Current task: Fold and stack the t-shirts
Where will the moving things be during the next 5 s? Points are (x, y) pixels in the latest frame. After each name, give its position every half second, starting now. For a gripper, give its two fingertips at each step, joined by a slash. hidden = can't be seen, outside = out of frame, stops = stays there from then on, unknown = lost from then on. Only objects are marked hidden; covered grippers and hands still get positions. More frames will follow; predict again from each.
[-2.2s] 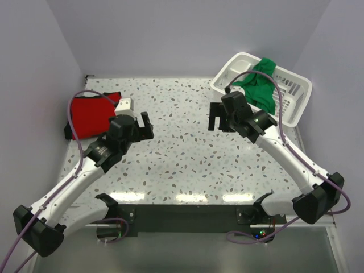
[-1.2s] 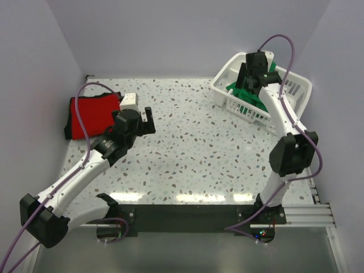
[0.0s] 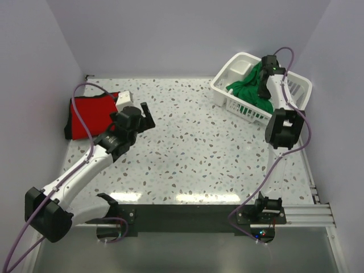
green t-shirt: (255, 90) (228, 87) (202, 87) (187, 111) (206, 147) (206, 147) (206, 147) (205, 147) (204, 149) (203, 149) (199, 150)
robot's left gripper: (130, 122)/(150, 117) (126, 126)/(146, 120) (124, 128)/(144, 122) (115, 139)/(135, 132) (127, 149)/(146, 145) (142, 130)/(154, 129) (145, 130)/(154, 129) (148, 130)/(152, 130) (149, 137)/(149, 137) (148, 135)/(148, 135) (144, 130)/(144, 130)
robot's right gripper: (265, 99)/(266, 99) (280, 53)/(280, 54) (191, 54)/(192, 54) (218, 104)/(231, 108) (228, 149)/(242, 153) (216, 140)/(228, 142) (209, 139)/(220, 139) (203, 137)/(212, 137) (185, 127)/(189, 127) (190, 144)/(199, 142) (198, 146)/(198, 146)

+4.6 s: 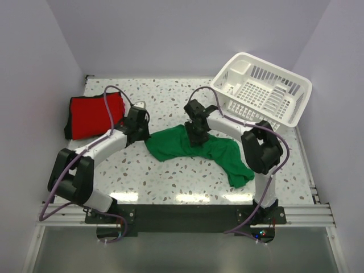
green t-shirt: (202, 150) (198, 150) (194, 151) (193, 152) (185, 148) (182, 157) (181, 162) stops
robot's left gripper: (147, 135)/(147, 135) (143, 128)/(143, 128) (139, 133)/(139, 133) (136, 138)/(137, 138) (115, 132)/(115, 132) (90, 141)/(90, 141) (116, 148)/(116, 148) (122, 145)/(122, 145) stops
robot's right gripper: (192, 145)/(199, 144) (200, 144)/(200, 144) (198, 154)/(206, 153) (194, 155)/(198, 155) (203, 131)/(203, 131) (239, 133)/(240, 133) (222, 159)/(237, 158) (194, 141)/(205, 140) (197, 146)/(201, 145) (209, 154)/(209, 154) (211, 170)/(220, 168)

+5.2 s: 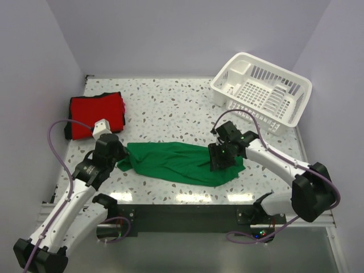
green t-shirt: (183, 163) (183, 163) (183, 163) (183, 163) (183, 163) (183, 163) (183, 163) (183, 163) (183, 163) (183, 163) (184, 155)
robot's right gripper: (211, 170)/(219, 168) (211, 175)/(218, 174) (205, 167)/(209, 166) (214, 171)/(221, 170) (220, 171)/(228, 171) (220, 172)/(223, 172) (225, 175)/(227, 176) (222, 173)/(226, 173) (221, 174)/(225, 174) (224, 175)/(225, 175) (228, 161)/(228, 161)

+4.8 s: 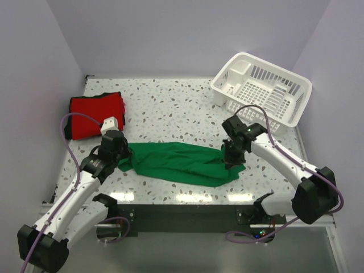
green t-shirt: (183, 163) (185, 143) (182, 117) (189, 95) (193, 137) (192, 106) (191, 87) (195, 128) (197, 144) (197, 139) (198, 134)
robot's left gripper: (127, 147)/(127, 147) (129, 134)/(130, 134) (113, 79)/(114, 79) (51, 84)/(51, 84) (106, 74)/(106, 74) (110, 72)/(110, 72) (64, 78)/(64, 78) (84, 78)/(84, 78) (132, 92)/(133, 92) (124, 92)/(143, 87) (154, 137)/(171, 135)
robot's right gripper: (227, 168)/(227, 168) (228, 136)/(228, 136) (249, 67)/(249, 67) (317, 42)/(317, 42) (265, 40)/(265, 40) (256, 40)/(256, 40) (320, 25)/(320, 25) (304, 19)/(304, 19) (237, 56)/(237, 56) (230, 57)/(253, 55) (212, 125)/(230, 124)

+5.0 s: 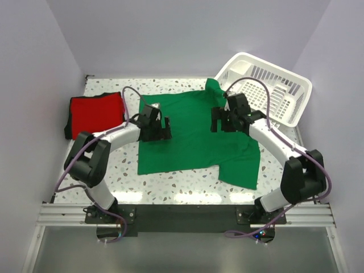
green t-shirt: (198, 134) (195, 133) (192, 132) stops
robot's left gripper: (154, 139)/(171, 137) (151, 138)/(167, 135) (141, 132)/(159, 132) (124, 138)/(141, 135) (116, 163)/(126, 159) (121, 160)/(124, 159) (122, 157)/(122, 157) (123, 157)/(123, 157) (123, 158)/(123, 157) (123, 158)/(123, 158) (123, 153)/(123, 153)
robot's right gripper: (211, 128)/(230, 128) (204, 143)/(221, 144) (194, 146)/(211, 145) (193, 137)/(210, 138) (196, 134)/(214, 135) (201, 142)/(220, 143) (224, 173)/(242, 174) (233, 191)/(244, 193) (231, 190)/(239, 192) (232, 191)/(235, 192) (236, 194)/(236, 194)

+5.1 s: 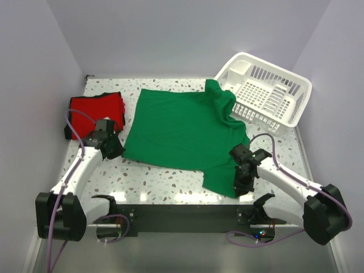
green t-shirt: (189, 134) (184, 143) (179, 151) (180, 147) (181, 143) (180, 140) stops
robot's left gripper: (121, 154)/(122, 154) (113, 163)/(113, 163) (108, 172)/(108, 172) (112, 162)/(112, 162) (118, 151)/(118, 151) (116, 143)/(116, 143) (118, 141)/(118, 141) (108, 136)/(125, 131) (122, 161)/(138, 154) (123, 160)/(139, 151) (120, 160)/(136, 151)
robot's right gripper: (237, 196)/(237, 196) (240, 202)/(240, 202) (238, 197)/(238, 197) (236, 181)/(236, 181) (232, 158)/(232, 158) (231, 143)/(231, 143) (230, 139)/(230, 139) (223, 132)/(237, 133) (233, 163)/(243, 165) (236, 169)/(245, 172) (241, 170)/(242, 170)

